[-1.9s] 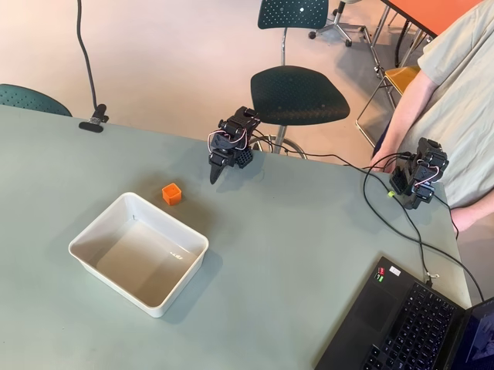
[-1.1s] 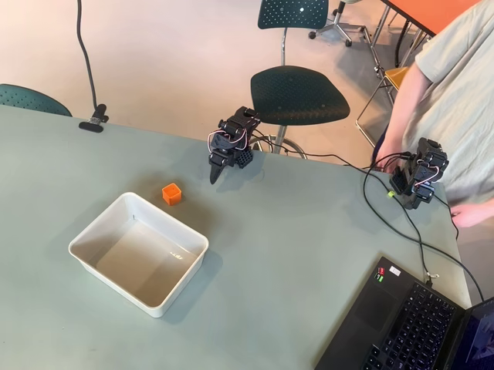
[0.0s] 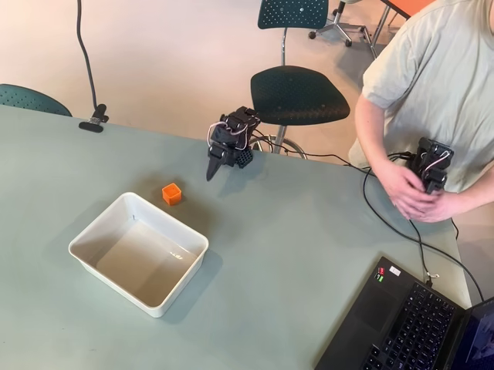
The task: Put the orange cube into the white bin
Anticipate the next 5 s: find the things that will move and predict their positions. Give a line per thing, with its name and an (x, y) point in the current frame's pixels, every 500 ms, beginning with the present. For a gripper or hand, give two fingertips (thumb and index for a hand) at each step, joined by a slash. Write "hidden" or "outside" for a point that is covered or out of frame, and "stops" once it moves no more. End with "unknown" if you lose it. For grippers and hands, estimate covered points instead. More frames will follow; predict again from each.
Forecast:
black robot gripper: (207, 180)/(208, 181) (184, 150)/(186, 151) (176, 150)/(177, 151) (176, 165)/(180, 165) (169, 178)/(181, 174) (164, 188)/(181, 181) (160, 197)/(181, 188) (161, 201)/(183, 189) (162, 202)/(184, 190) (166, 201)/(184, 190) (169, 200)/(184, 190)
hand on the left: (424, 190)/(436, 200) (418, 164)/(432, 176) (414, 173)/(426, 186) (404, 191)/(411, 203) (389, 201)/(398, 215) (381, 210)/(390, 224) (374, 219)/(383, 232) (371, 223)/(379, 235) stops
hand on the right: (432, 195)/(409, 213) (423, 186)/(399, 190) (422, 187)/(403, 198) (416, 190)/(400, 204) (411, 191)/(395, 211) (408, 195)/(392, 215) (404, 200)/(389, 219) (402, 202)/(387, 222) stops

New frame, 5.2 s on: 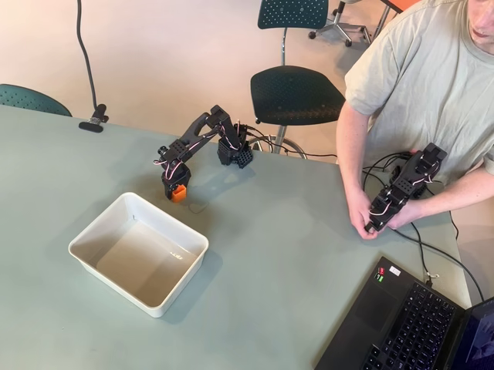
orange cube: (178, 193) (176, 192) (176, 192) (173, 192) (154, 179) (143, 177) (146, 196) (154, 227) (158, 243) (163, 259) (163, 259)
black robot gripper: (170, 200)/(184, 190) (166, 197)/(180, 188) (166, 197)/(180, 188) (163, 196)/(176, 188) (143, 181)/(156, 175) (130, 177)/(143, 173) (132, 195)/(146, 190) (139, 225)/(155, 219) (149, 186)/(167, 187) (160, 147)/(178, 155) (187, 173)/(200, 176)
hand on the left: (370, 223)/(377, 235) (367, 221)/(375, 234) (368, 220)/(376, 234) (366, 218)/(374, 232) (362, 199)/(368, 212) (379, 200)/(386, 216) (401, 222)/(410, 240) (408, 244)/(421, 262) (420, 205)/(434, 225) (433, 167)/(447, 188) (426, 191)/(438, 207)
hand on the right: (401, 203)/(385, 224) (399, 203)/(382, 224) (399, 203)/(382, 224) (396, 203)/(379, 223) (386, 195)/(370, 211) (392, 207)/(376, 218) (409, 227)/(392, 238) (422, 239)/(410, 251) (433, 209)/(416, 222) (443, 180)/(423, 193) (438, 193)/(423, 209)

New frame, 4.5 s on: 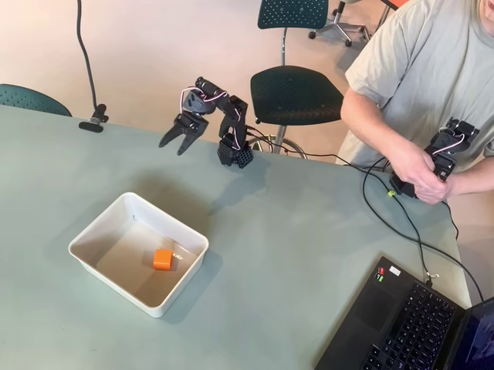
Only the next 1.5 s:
black robot gripper: (160, 147)/(178, 155) (187, 173)/(200, 176) (205, 189)/(212, 189) (208, 190)/(212, 189)
hand on the left: (433, 167)/(447, 188) (426, 191)/(438, 207) (421, 205)/(432, 219) (418, 206)/(430, 218)
hand on the right: (443, 180)/(423, 193) (438, 193)/(423, 209) (435, 200)/(423, 218) (434, 198)/(422, 215)

